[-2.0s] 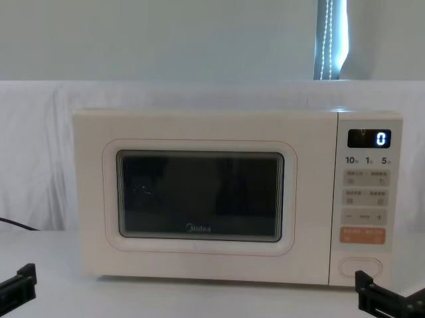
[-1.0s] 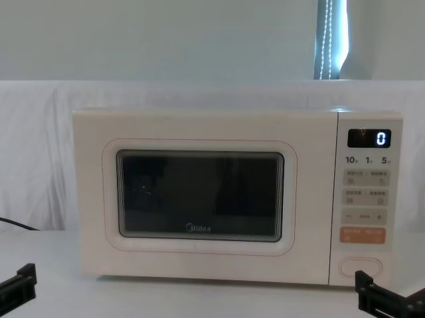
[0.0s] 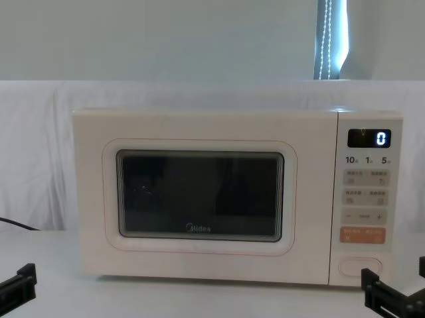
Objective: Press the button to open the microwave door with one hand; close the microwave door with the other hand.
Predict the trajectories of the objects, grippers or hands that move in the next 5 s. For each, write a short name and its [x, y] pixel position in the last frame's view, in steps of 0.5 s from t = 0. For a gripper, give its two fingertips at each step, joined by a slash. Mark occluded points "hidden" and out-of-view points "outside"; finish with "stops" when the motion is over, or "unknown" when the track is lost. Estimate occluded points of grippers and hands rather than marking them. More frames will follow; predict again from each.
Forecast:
right gripper: [365, 278]/[422, 266] [382, 276]/[409, 270] [396, 276]/[404, 274] [397, 271]/[405, 270] [387, 261]/[394, 260] [384, 258]/[391, 257] [380, 266]/[388, 266] [368, 268]/[375, 268] [360, 267]/[367, 267] [355, 265]/[362, 265] [357, 268]/[364, 268]

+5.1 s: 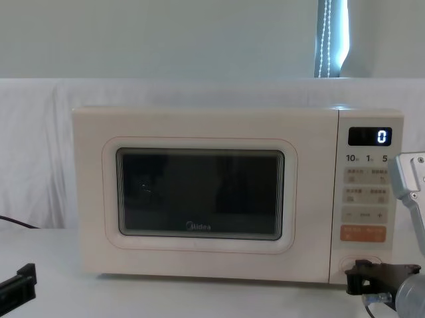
cream microwave door with window: [205, 195] [205, 195] [205, 195] [205, 197] [205, 200] [206, 203] [183, 207] [144, 213] [106, 219] [98, 220] [98, 220]
right gripper: [358, 268]/[365, 268] [357, 268]/[364, 268] [357, 268]/[363, 268] [356, 268]/[362, 268] [354, 266]/[360, 266] [352, 265]/[359, 265] [352, 265]/[359, 265] [353, 266]/[360, 266] [354, 267]/[361, 267] [376, 262]/[383, 262] [407, 265]/[418, 263]

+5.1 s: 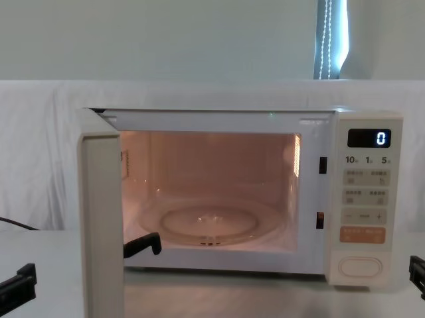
left gripper: [32, 273]/[0, 264] [32, 273]/[0, 264] [32, 273]/[0, 264] [32, 273]/[0, 264] [32, 273]/[0, 264] [32, 273]/[0, 264] [32, 273]/[0, 264] [26, 273]/[0, 265] [16, 273]/[0, 268] [5, 273]/[0, 270] outside
right gripper: [413, 266]/[424, 264] [424, 268]/[424, 265] outside outside outside outside outside outside outside outside outside

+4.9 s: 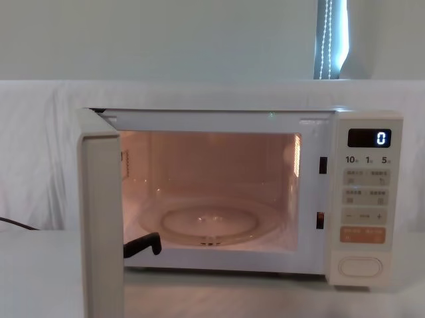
cream microwave door with window: [98, 220] [98, 220] [98, 220] [98, 220] [119, 220] [148, 218] [172, 214] [197, 210] [205, 205] [206, 201] [207, 199]
left gripper: outside outside outside [31, 198]/[27, 197] [80, 159]/[75, 158] [123, 147]/[118, 147] [161, 144]/[156, 144] [198, 141]/[194, 141] [216, 135]/[211, 136] stops

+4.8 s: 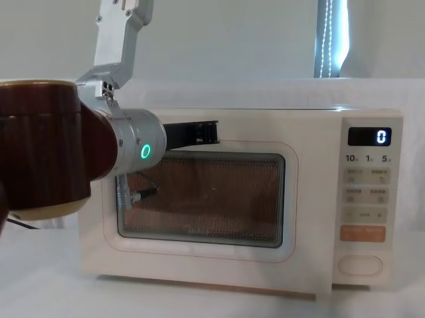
left gripper: [217, 133]/[212, 133] [216, 133]/[212, 134] [218, 134]/[213, 134] [217, 134]/[212, 135] [216, 134]/[212, 135] [209, 127]/[204, 128] [196, 116]/[191, 117] [166, 133]/[161, 133] [125, 168]/[119, 167] [87, 203]/[79, 201] [64, 235]/[46, 233]

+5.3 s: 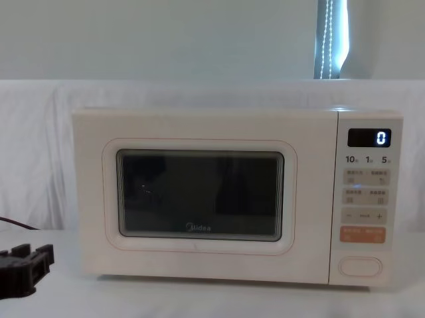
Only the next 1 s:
left gripper: [50, 254]/[27, 252] [59, 260]/[12, 259] [66, 266]/[0, 265]

